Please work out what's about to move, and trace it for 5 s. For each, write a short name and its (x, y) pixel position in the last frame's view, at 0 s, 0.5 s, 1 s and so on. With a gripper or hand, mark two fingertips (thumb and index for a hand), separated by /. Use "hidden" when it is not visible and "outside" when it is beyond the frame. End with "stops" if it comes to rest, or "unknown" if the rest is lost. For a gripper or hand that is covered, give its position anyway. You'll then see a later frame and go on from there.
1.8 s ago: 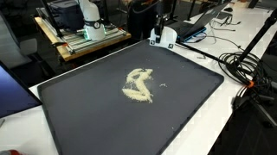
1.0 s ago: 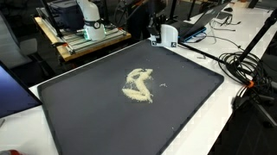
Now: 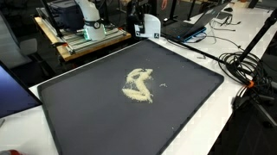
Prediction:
white plastic scraper: (148, 26) (141, 31) (134, 35) (129, 41) (126, 49) (123, 57) (118, 65) (114, 68) (113, 67) (115, 61) (120, 56)
gripper: (143, 33)/(143, 33) (133, 35)/(133, 34) (128, 39)/(129, 39) (125, 43)/(126, 43) (125, 47)/(126, 47) (120, 59)/(121, 59) (120, 65)/(120, 64) (117, 67)/(117, 67) (117, 65)/(118, 64) (119, 58)/(119, 58) (122, 53)/(123, 53)

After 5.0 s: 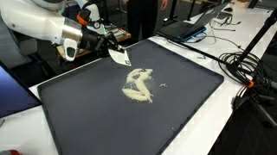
white plastic scraper: (120, 56) (122, 61) (123, 65) (121, 68) (115, 70) (108, 66) (106, 58) (111, 49) (117, 39) (122, 30) (125, 31)
gripper: (122, 53)/(123, 53) (127, 55)/(127, 54) (125, 64)/(126, 63) (126, 64)/(126, 64) (120, 68)/(120, 68) (114, 65)/(114, 65) (113, 58)/(113, 57) (114, 55)/(115, 54) (116, 44)/(117, 43) (123, 37)/(123, 36) (124, 38)/(125, 37)

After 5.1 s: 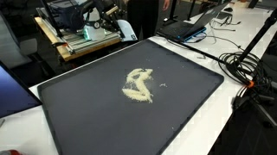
white plastic scraper: (126, 31) (119, 31) (130, 36) (142, 45) (148, 63) (153, 79) (153, 84) (149, 89) (145, 90) (146, 91) (147, 93)
gripper: (124, 38)/(124, 38) (114, 36)/(115, 36) (127, 36)/(127, 36) (137, 50)/(137, 50) (144, 68)/(144, 67) (146, 88)/(147, 88) (148, 91)/(148, 91) (145, 95)/(145, 95) (142, 95)/(142, 95) (143, 96)/(143, 96) (145, 97)/(145, 97)

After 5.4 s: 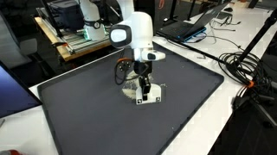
white plastic scraper: (148, 94) (147, 94) (145, 94) (139, 90) (135, 84) (132, 78) (131, 75) (135, 66) (139, 57) (144, 49) (139, 45)
gripper: (145, 99)/(145, 99) (145, 100)/(145, 100) (143, 100)/(142, 100) (136, 96)/(136, 95) (133, 89)/(132, 88) (131, 84)/(130, 84) (130, 81)/(130, 80) (132, 74)/(132, 74) (139, 63)/(138, 62) (143, 54)/(143, 54) (138, 52)/(138, 52)

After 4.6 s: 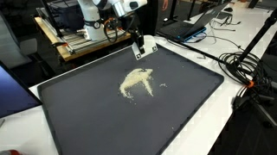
white plastic scraper: (145, 47) (138, 45) (140, 40) (142, 34) (145, 28) (150, 25) (155, 21) (157, 19) (157, 17) (158, 21) (159, 26)
gripper: (143, 53)/(143, 53) (136, 51)/(135, 51) (133, 42)/(133, 42) (134, 41)/(133, 41) (141, 36)/(141, 35) (149, 30)/(149, 30) (155, 26)/(154, 26) (155, 23)/(154, 23) (155, 20)/(155, 20) (157, 24)/(157, 24) (158, 32)/(157, 32)

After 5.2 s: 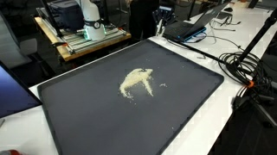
white plastic scraper: (160, 28) (162, 28) (164, 29) (162, 31) (154, 33) (142, 35) (126, 38) (113, 38) (108, 41) (111, 40) (111, 45)
human hand: outside outside outside (167, 6)/(168, 8) (166, 6)/(167, 8) (164, 7)/(165, 9) (161, 8)/(162, 10) stops
gripper: (160, 33)/(159, 33) (161, 34)/(161, 34) (164, 34)/(163, 34) (163, 36)/(162, 36) (152, 35)/(152, 35) (146, 38)/(145, 38) (127, 43)/(126, 42) (109, 46)/(109, 45) (102, 47)/(102, 47) (105, 46)/(105, 46) (106, 49)/(106, 49)

